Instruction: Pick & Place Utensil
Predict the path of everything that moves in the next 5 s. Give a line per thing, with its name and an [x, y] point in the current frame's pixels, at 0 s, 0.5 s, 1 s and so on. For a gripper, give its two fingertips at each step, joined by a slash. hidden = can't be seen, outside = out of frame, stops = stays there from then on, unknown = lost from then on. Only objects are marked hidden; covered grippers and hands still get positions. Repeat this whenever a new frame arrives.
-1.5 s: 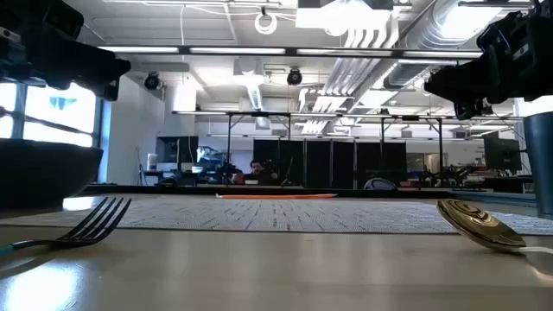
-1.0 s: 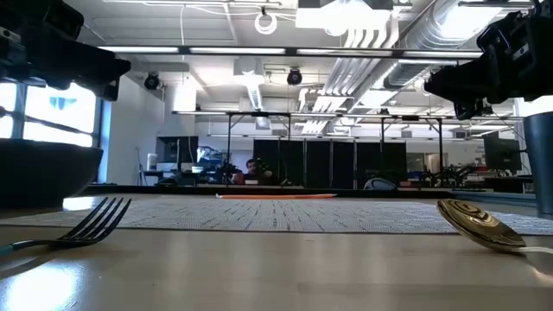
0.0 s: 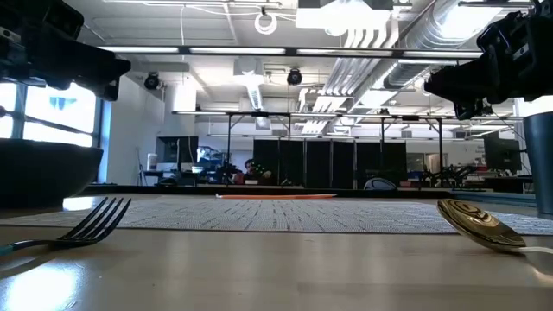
robot's left gripper: [129, 70]/[115, 62] [129, 66]/[117, 51] [135, 39]/[123, 23] outside outside [60, 25]/outside [16, 95]/[12, 88] [54, 127]/[51, 124] [56, 147]/[60, 152] [51, 158]/[56, 162] [51, 159]/[52, 160]

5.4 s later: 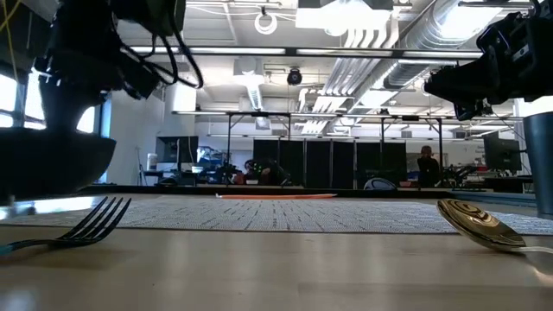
dark bowl: [48, 162] [132, 161] [215, 159] [299, 157] [302, 160] [296, 173] stops
robot's left gripper: [60, 147]/[60, 147] [131, 108]/[131, 108] [214, 119]/[214, 119] [268, 149]/[268, 149] [267, 154]/[267, 154] [265, 165]/[264, 165] [271, 161]/[262, 163] [272, 78]/[261, 69] outside outside outside

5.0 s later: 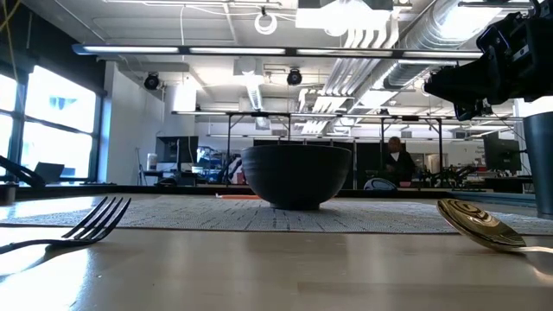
metal fork: [59, 236] [59, 236] [59, 236] [59, 236] [66, 235] [72, 201] [86, 158] [136, 126] [185, 94] [220, 98] [251, 110]
robot's left gripper: outside [9, 137]/[52, 131] [4, 220]/[58, 215] outside/[20, 259] outside outside [73, 154]/[73, 154] [177, 75]/[177, 75] [215, 97]/[215, 97] [242, 115]/[242, 115] [268, 120]/[268, 120]

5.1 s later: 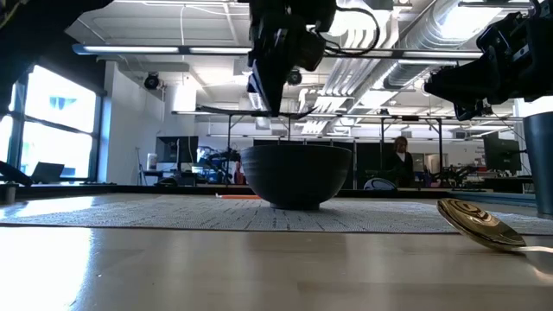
metal fork: [257, 112] [273, 135] [270, 153] [264, 161] stops
robot's left gripper: [273, 116]/[273, 116] [292, 142]/[292, 142] [289, 153]/[289, 153] [289, 153]/[290, 152] [283, 130]/[284, 128] [244, 66]/[242, 63] [189, 24]/[187, 22] [209, 68]/[208, 66] [207, 61]/[206, 60] [202, 71]/[202, 71] [202, 71]/[202, 70]
robot's right gripper: [431, 79]/[425, 87] [431, 80]/[425, 87] [431, 82]/[424, 89] [430, 82]/[424, 89] [430, 82]/[424, 89] [430, 82]/[424, 89] [430, 82]/[424, 89] [430, 82]/[424, 89] [429, 36]/[424, 47] [396, 39]/[396, 50] [435, 88]/[442, 93]

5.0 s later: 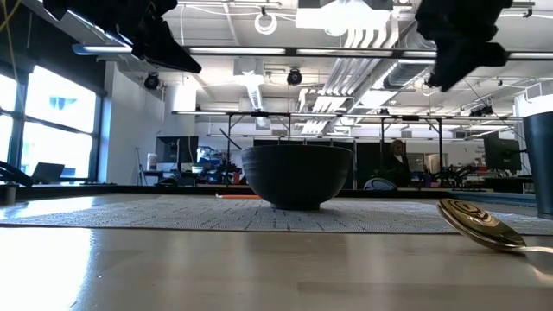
tall dark cup: [548, 164] [548, 164] [549, 164] [548, 164] [545, 164] [544, 164] [516, 157] [440, 138] [404, 151] [389, 161] [388, 162]
robot's right gripper: [435, 88]/[442, 93] [498, 113]/[507, 115] [533, 109]/[540, 109] [545, 125]/outside [530, 127]/[539, 126] [539, 136]/[549, 136] [524, 128]/[525, 128] [438, 112]/[438, 112] [399, 140]/[399, 140] [390, 143]/[390, 143] [388, 143]/[388, 143]

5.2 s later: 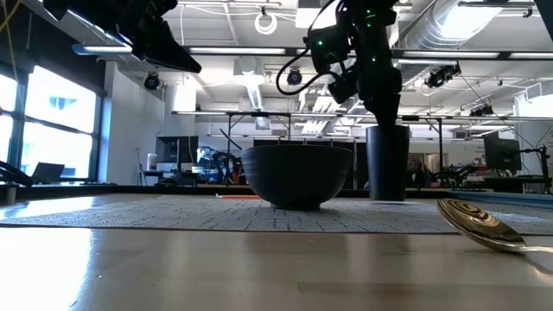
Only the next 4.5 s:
robot's right gripper: [388, 143]/[388, 143] [389, 142]/[389, 142] [404, 138]/[404, 137] [399, 116]/[400, 116] [405, 87]/[418, 91] [384, 70]/[405, 84] [442, 146]/[481, 163] [509, 207]/outside [515, 260]/outside outside

